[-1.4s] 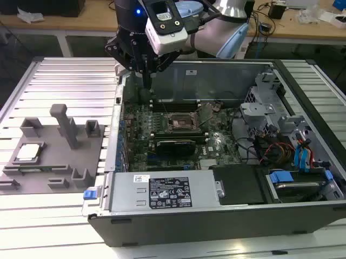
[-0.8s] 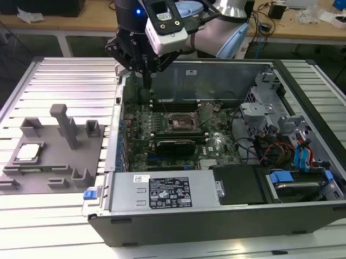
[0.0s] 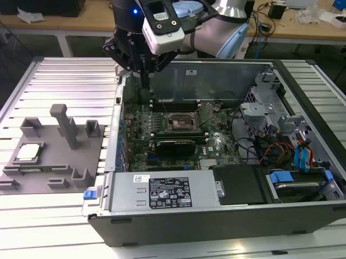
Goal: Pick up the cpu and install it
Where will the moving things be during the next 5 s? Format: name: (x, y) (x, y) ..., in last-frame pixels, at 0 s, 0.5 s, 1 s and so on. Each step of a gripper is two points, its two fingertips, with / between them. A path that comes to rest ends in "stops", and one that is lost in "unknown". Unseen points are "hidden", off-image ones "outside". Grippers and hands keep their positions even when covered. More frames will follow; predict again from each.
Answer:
gripper: (147, 89)/(146, 89) (142, 89)/(142, 89) (138, 89)/(138, 89) (133, 89)/(133, 89) (126, 89)/(126, 89) (119, 89)/(119, 89) (112, 89)/(112, 89) (103, 89)/(103, 89) (91, 89)/(91, 89) (82, 89)/(82, 89) (75, 89)/(75, 89)

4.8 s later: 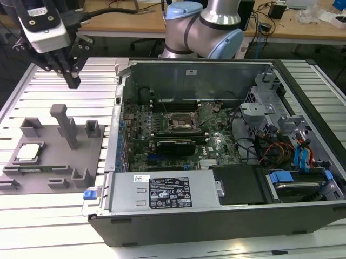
gripper: (78, 89)/(78, 89) (71, 89)/(71, 89) (63, 90)/(63, 90) (57, 90)/(56, 90) (48, 91)/(47, 91) (39, 92)/(39, 92) (35, 94)/(35, 94) (35, 98)/(35, 98) (34, 102)/(34, 102) (33, 102)/(32, 102) (27, 103)/(27, 103)

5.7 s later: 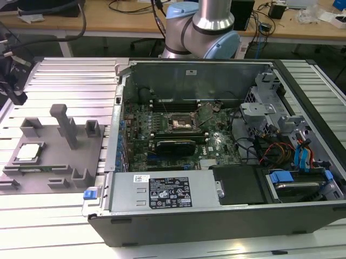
gripper: (26, 105)/(26, 105) (24, 110)/(23, 110) (25, 115)/(25, 115) (25, 115)/(25, 115) (25, 115)/(25, 115) (24, 116)/(24, 116) (23, 117)/(22, 117) (22, 118)/(22, 118) (21, 118)/(21, 118) stops

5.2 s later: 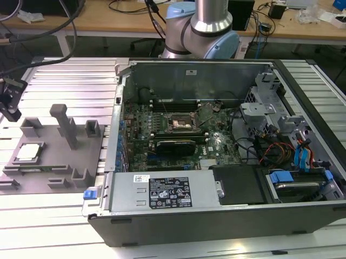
gripper: (21, 122)/(20, 122) (21, 124)/(21, 124) (21, 125)/(20, 125) (20, 126)/(20, 126) (20, 128)/(20, 128) (20, 130)/(20, 130) (21, 132)/(20, 132) (22, 135)/(22, 135) (23, 138)/(23, 138) (24, 141)/(24, 141) (25, 143)/(25, 143)

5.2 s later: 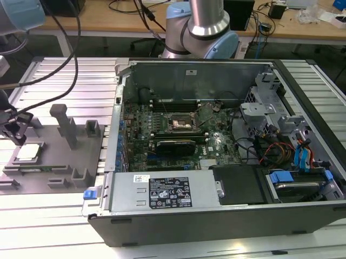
gripper: (26, 144)/(26, 144) (27, 147)/(26, 147) (28, 150)/(28, 150) (29, 151)/(29, 151) (29, 151)/(29, 151) (33, 151)/(24, 151) (38, 150)/(19, 150) (39, 151)/(18, 151) (40, 152)/(20, 152) stops

